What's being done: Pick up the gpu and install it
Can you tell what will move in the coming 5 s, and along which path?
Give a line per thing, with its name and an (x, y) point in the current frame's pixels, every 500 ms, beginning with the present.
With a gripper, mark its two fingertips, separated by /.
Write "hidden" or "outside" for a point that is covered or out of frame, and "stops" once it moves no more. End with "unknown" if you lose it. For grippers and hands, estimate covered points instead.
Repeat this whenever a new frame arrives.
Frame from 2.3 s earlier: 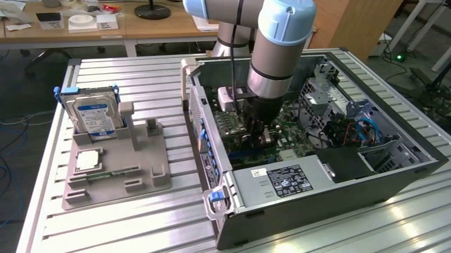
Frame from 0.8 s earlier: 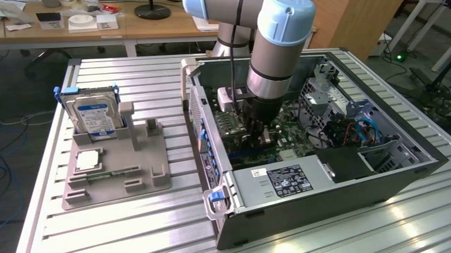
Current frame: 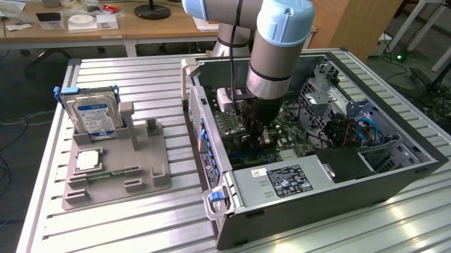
gripper: (248, 144)/(250, 150) (248, 145)/(250, 151) (247, 146)/(250, 152) (247, 146)/(250, 152) (247, 146)/(250, 152) (247, 146)/(250, 152) (247, 147)/(249, 153) (247, 147)/(249, 153) (248, 144)/(251, 153) (250, 139)/(254, 147) (253, 132)/(256, 141)

